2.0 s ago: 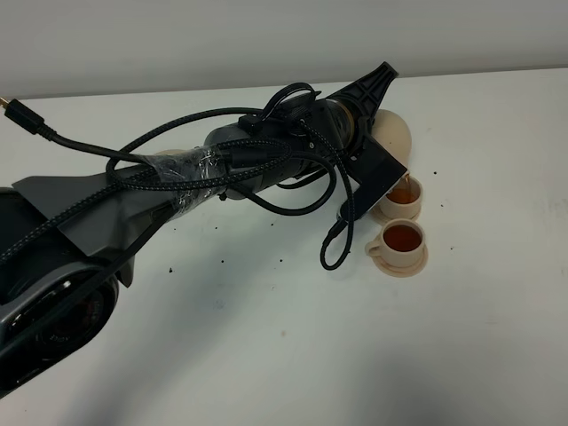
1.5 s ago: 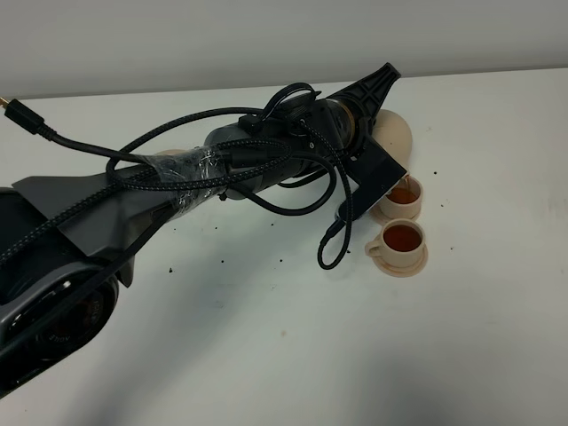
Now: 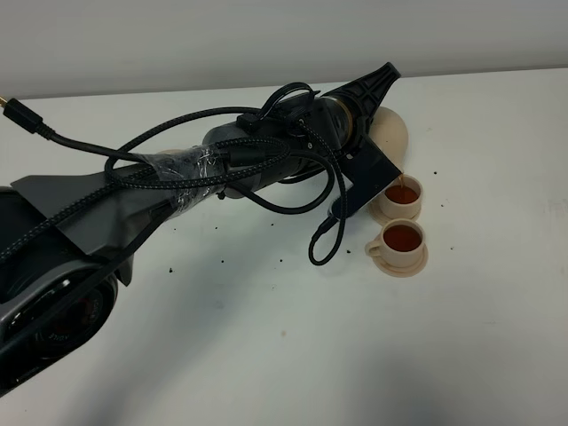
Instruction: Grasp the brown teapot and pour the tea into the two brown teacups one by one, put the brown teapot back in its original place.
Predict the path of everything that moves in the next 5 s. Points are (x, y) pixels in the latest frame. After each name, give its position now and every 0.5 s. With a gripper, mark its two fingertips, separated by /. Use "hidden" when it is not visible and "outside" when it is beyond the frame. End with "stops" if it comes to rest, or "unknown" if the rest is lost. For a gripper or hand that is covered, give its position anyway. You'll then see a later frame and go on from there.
brown teapot: (376, 139) (377, 137) (377, 136) (377, 136) (377, 136) (371, 134) (347, 118) (322, 101) (251, 110) (189, 121) (172, 131)
black robot gripper: (344, 123)/(340, 133) (345, 121)/(341, 131) (345, 120)/(341, 130) (345, 120)/(341, 130) (345, 120)/(341, 130) (338, 123)/(335, 133) (313, 116)/(314, 126) (289, 109)/(293, 118) (223, 130)/(231, 136) (167, 149)/(180, 151) (150, 156)/(162, 158)

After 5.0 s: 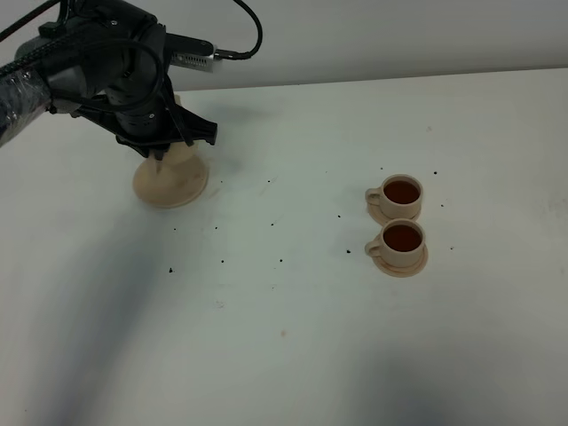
brown teapot: (170, 131) (172, 154) (172, 158) (173, 162) (171, 166) stops
black robot gripper: (148, 157)/(161, 159) (153, 177)/(166, 179) (153, 180)/(167, 182) (155, 185)/(168, 187) (152, 191)/(166, 193) (131, 183)/(161, 187) (67, 274)/(104, 276) (7, 366)/(48, 367) outside outside outside

